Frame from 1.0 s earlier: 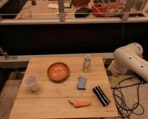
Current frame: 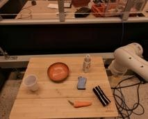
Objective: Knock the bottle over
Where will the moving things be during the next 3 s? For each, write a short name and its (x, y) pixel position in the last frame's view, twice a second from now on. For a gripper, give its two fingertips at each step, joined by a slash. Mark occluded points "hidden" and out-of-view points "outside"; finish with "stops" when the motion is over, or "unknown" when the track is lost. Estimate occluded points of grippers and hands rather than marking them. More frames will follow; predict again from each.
robot's right gripper: (114, 86)/(110, 69) (114, 86)/(110, 69) (107, 77)/(106, 62) (100, 73)/(100, 59) (92, 70)/(93, 57) (90, 72)/(90, 59) (87, 72)/(87, 59)

